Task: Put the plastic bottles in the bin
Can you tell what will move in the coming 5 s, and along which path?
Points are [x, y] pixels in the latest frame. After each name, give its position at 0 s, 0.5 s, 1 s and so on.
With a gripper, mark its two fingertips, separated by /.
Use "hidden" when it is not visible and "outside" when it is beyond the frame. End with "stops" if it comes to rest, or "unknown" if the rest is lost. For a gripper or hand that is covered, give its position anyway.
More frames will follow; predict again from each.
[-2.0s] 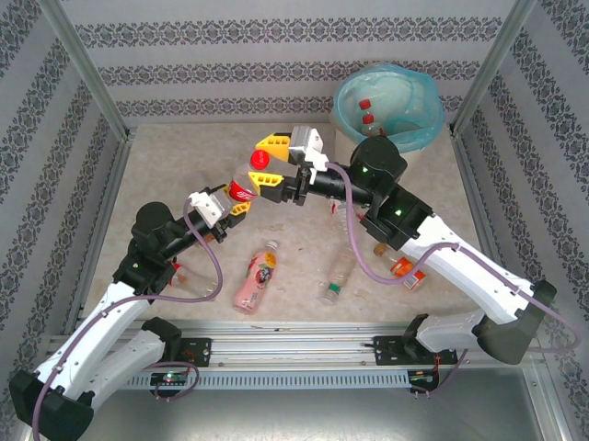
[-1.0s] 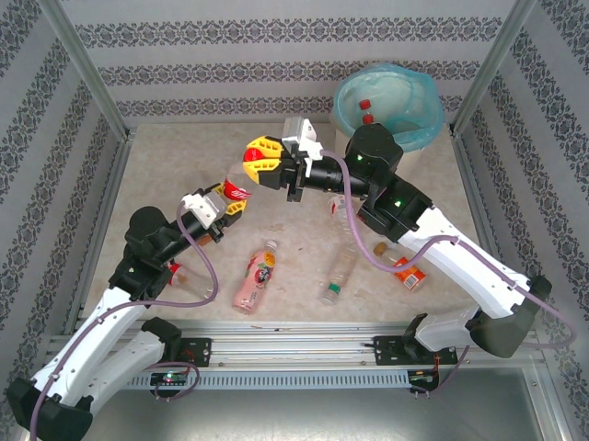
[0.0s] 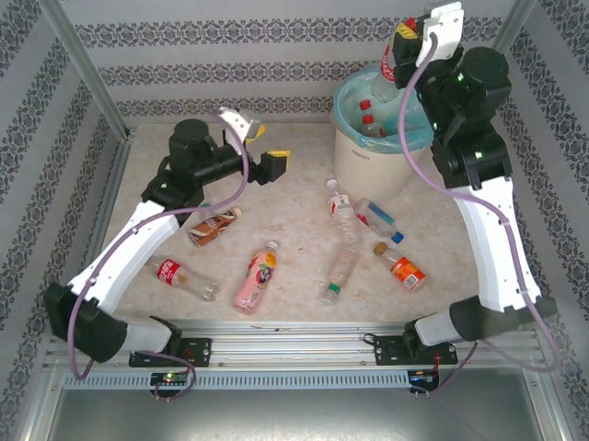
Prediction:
cola bottle with red cap: [391, 66] [394, 95] [396, 118] [394, 127] stops
pink drink bottle: [256, 278] [256, 278] [256, 278] [256, 278] [256, 278] [256, 278] [256, 278] [256, 279] [260, 272] [283, 238] [310, 201]
robot's left gripper: [265, 129]/[288, 153] [291, 134]/[313, 146] [297, 145]/[318, 155] [296, 146]/[318, 156] [294, 148]/[316, 158] [289, 146]/[312, 156] [242, 195]/[269, 205] [236, 269]/[263, 281] [236, 290]/[263, 300] [252, 279]/[269, 287] [301, 199]/[315, 214]
robot's right gripper: [404, 27]/[412, 25] [390, 55]/[397, 53] [392, 81]/[398, 80] [393, 103]/[399, 103] [390, 105]/[403, 104] [383, 67]/[404, 65] [338, 103]/[360, 96] [314, 175]/[332, 166] [334, 191]/[354, 182] [334, 192]/[355, 183] [327, 171]/[350, 157]

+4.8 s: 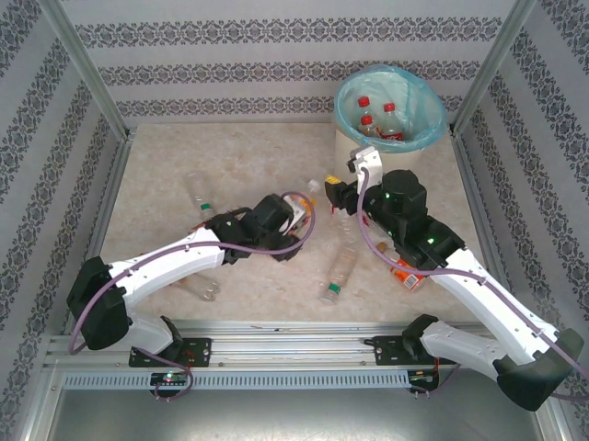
pink drink bottle: [296, 217] [329, 178] [317, 191] [311, 190] [306, 189] [315, 171] [333, 141] [362, 131] [387, 128] [384, 132] [379, 135]
robot's left gripper: [280, 231]/[295, 243] [320, 189]/[332, 206] [312, 195]/[323, 214] [303, 191]/[316, 209] [302, 190]/[314, 209] [300, 189]/[313, 207] [286, 163]/[317, 196] [309, 143]/[341, 172] [318, 140]/[349, 161] [303, 135]/[334, 148] [300, 133]/[332, 144]
robot's right gripper: [329, 177]/[351, 166] [326, 175]/[350, 155] [337, 156]/[352, 137] [317, 175]/[325, 154] [311, 178]/[317, 160] [311, 176]/[315, 166] [332, 139]/[341, 130] [378, 66]/[390, 63] [378, 93]/[388, 90] [372, 117]/[380, 115] [367, 119]/[381, 117]

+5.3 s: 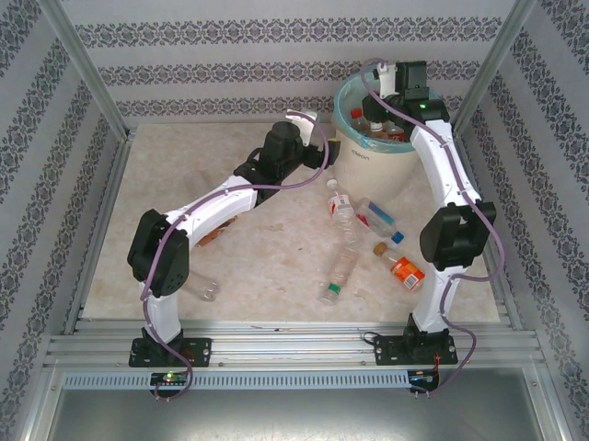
clear bottle with white cap: [343, 213] [343, 213] [343, 213] [343, 213] [343, 213] [343, 213] [344, 212] [338, 209] [323, 204] [312, 199] [313, 199]
robot's left gripper: [300, 129]/[332, 140] [297, 133]/[328, 143] [284, 142]/[314, 149] [271, 154]/[302, 164] [306, 220]/[332, 236] [316, 228]/[346, 236] [330, 221]/[360, 226] [332, 221]/[362, 226] [304, 225]/[332, 229] [295, 217]/[315, 219] [296, 210]/[317, 215]
robot's right gripper: [368, 106]/[381, 104] [366, 106]/[377, 104] [370, 97]/[383, 94] [368, 89]/[384, 85] [357, 148]/[372, 144] [373, 168]/[390, 165] [374, 174]/[390, 170] [373, 174]/[389, 171] [368, 174]/[384, 170] [358, 169]/[374, 166] [353, 169]/[369, 165]

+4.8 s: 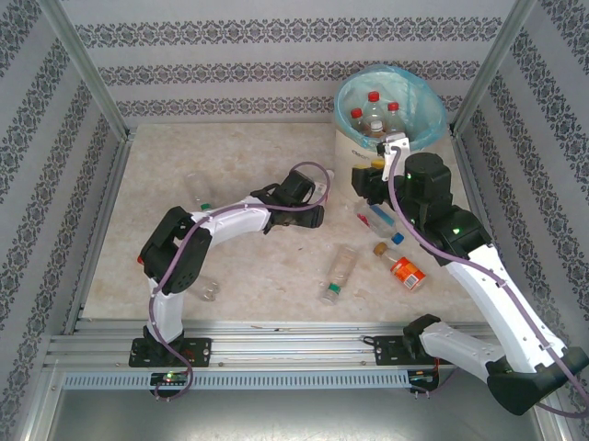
clear bottle with white cap: [313, 197] [313, 203] [309, 200] [304, 191] [299, 181] [296, 176] [297, 182] [304, 176] [352, 124] [381, 113] [387, 120]
robot's left gripper: [295, 211]/[316, 215] [295, 214]/[318, 220] [292, 217]/[311, 223] [276, 184]/[293, 192] [275, 182]/[289, 197] [283, 189]/[294, 207] [285, 194]/[295, 213] [279, 186]/[296, 218] [257, 167]/[286, 197] [254, 162]/[286, 186] [263, 161]/[294, 185]
robot's right gripper: [355, 168]/[371, 164] [356, 168]/[372, 164] [359, 167]/[375, 163] [353, 158]/[370, 152] [330, 152]/[342, 144] [323, 146]/[331, 138] [320, 146]/[328, 139] [325, 142]/[330, 138] [376, 92]/[388, 88] [385, 57]/[397, 54] [397, 75]/[407, 73]

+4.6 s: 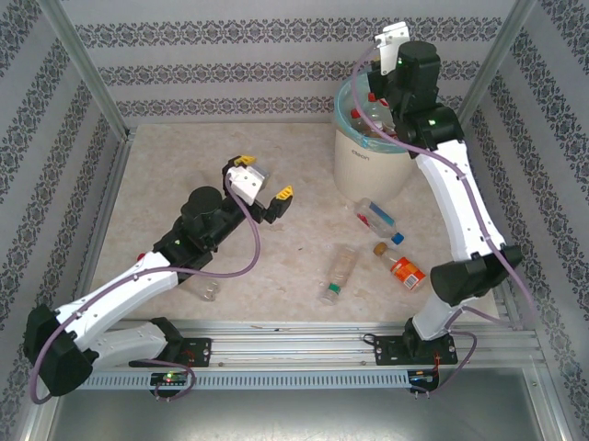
clear bottle with white cap: [385, 115] [387, 121] [390, 127] stops
cola bottle with red cap: [181, 277] [181, 277] [181, 277] [181, 277] [181, 277] [181, 277] [183, 276] [186, 274] [189, 271] [164, 210] [193, 161]
robot's left gripper: [256, 161]/[288, 185] [264, 162]/[295, 186] [265, 162]/[295, 185] [263, 161]/[294, 184] [227, 155]/[264, 169] [187, 170]/[223, 173] [164, 247]/[193, 229] [173, 303]/[197, 280] [189, 299]/[208, 280] [171, 270]/[186, 257] [186, 178]/[204, 176]
robot's right gripper: [384, 60]/[395, 56] [399, 82]/[409, 80] [395, 113]/[404, 112] [391, 114]/[403, 114] [389, 76]/[412, 75] [332, 121]/[353, 114] [317, 174]/[336, 166] [316, 182]/[334, 174] [318, 187]/[335, 179] [314, 182]/[332, 174] [307, 163]/[325, 152]

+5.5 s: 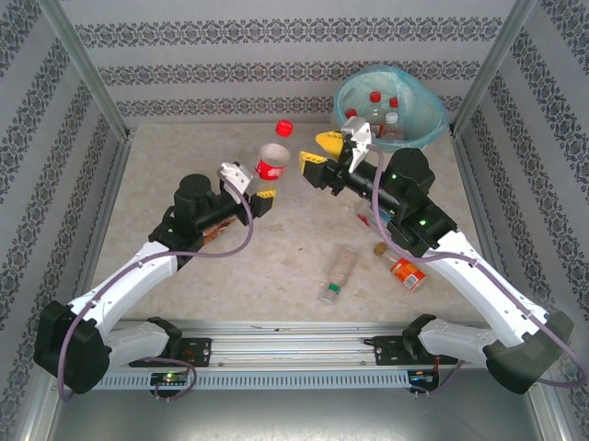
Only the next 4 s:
clear bottle with white cap: [392, 130] [392, 130] [392, 130] hidden hidden [392, 130] [384, 130] [375, 129] [375, 129]
cola bottle with red cap: [271, 164] [278, 185] [279, 187] [305, 151] [331, 115] [391, 66] [400, 114] hidden [396, 121]
robot's left gripper: [262, 178]/[274, 191] [270, 188]/[281, 204] [271, 190]/[281, 206] [273, 192]/[282, 208] [256, 177]/[281, 209] [255, 165]/[282, 196] [258, 168]/[284, 200] stops
robot's right gripper: [300, 154]/[316, 140] [290, 163]/[298, 149] [291, 168]/[299, 152] [291, 169]/[299, 153] [304, 140]/[307, 136] [395, 34]/[405, 32] [398, 76]/[406, 75] [392, 116]/[399, 115] [392, 122]/[401, 122]

